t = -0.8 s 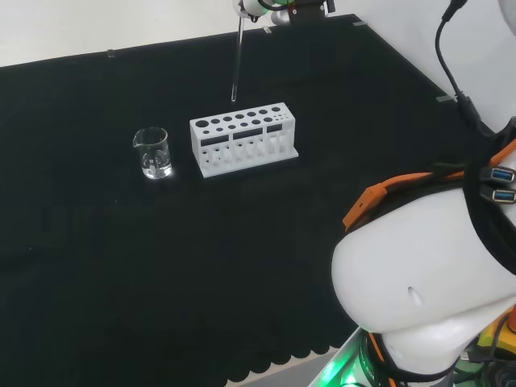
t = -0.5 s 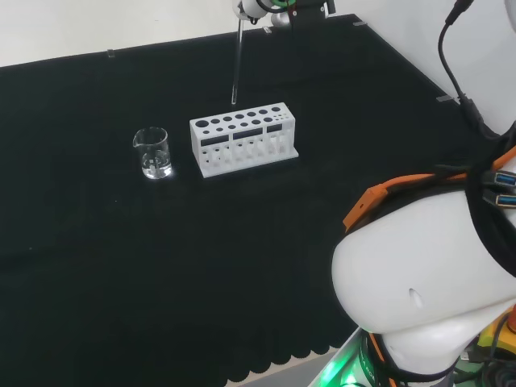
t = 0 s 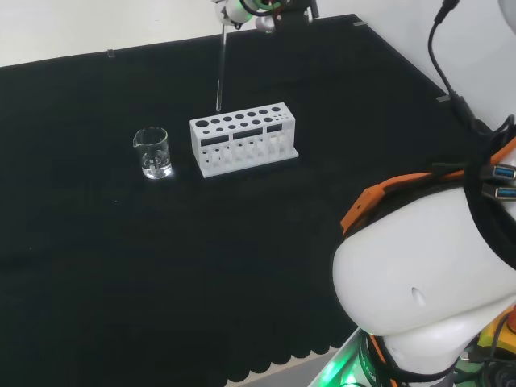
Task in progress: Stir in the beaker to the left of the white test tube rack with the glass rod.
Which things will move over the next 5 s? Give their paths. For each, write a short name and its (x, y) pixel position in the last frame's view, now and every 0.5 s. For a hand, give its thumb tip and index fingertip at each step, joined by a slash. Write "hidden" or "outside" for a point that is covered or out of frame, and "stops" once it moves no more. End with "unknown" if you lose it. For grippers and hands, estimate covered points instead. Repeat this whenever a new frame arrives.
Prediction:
glass rod: (222, 62) (188, 65) (168, 70) (149, 75) (142, 76) (145, 76) (150, 80) (152, 90) (154, 102) (153, 115) (148, 119)
five-fingered robot hand: (224, 18)/(222, 10) (189, 19)/(187, 12) (168, 24)/(165, 16) (148, 28)/(145, 20) (140, 31)/(138, 23) (144, 31)/(141, 23) (149, 36)/(146, 28) (150, 46)/(147, 38) (151, 60)/(147, 52) (150, 75)/(146, 66) (144, 78)/(141, 70)

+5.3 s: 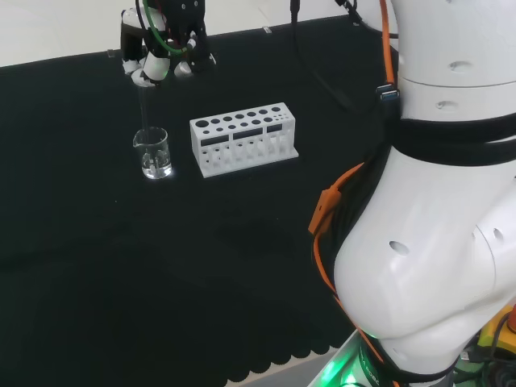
glass rod: (144, 119) (155, 117) (159, 121) (152, 123) (147, 115) (153, 111) (158, 116) (146, 117) (146, 112) (160, 110) (156, 120)
five-fingered robot hand: (140, 79)/(137, 71) (151, 76)/(148, 68) (156, 81)/(153, 73) (148, 83)/(145, 76) (143, 74)/(139, 66) (149, 70)/(146, 62) (153, 76)/(150, 68) (143, 77)/(139, 69) (141, 71)/(138, 63) (157, 69)/(154, 60) (154, 80)/(151, 72)

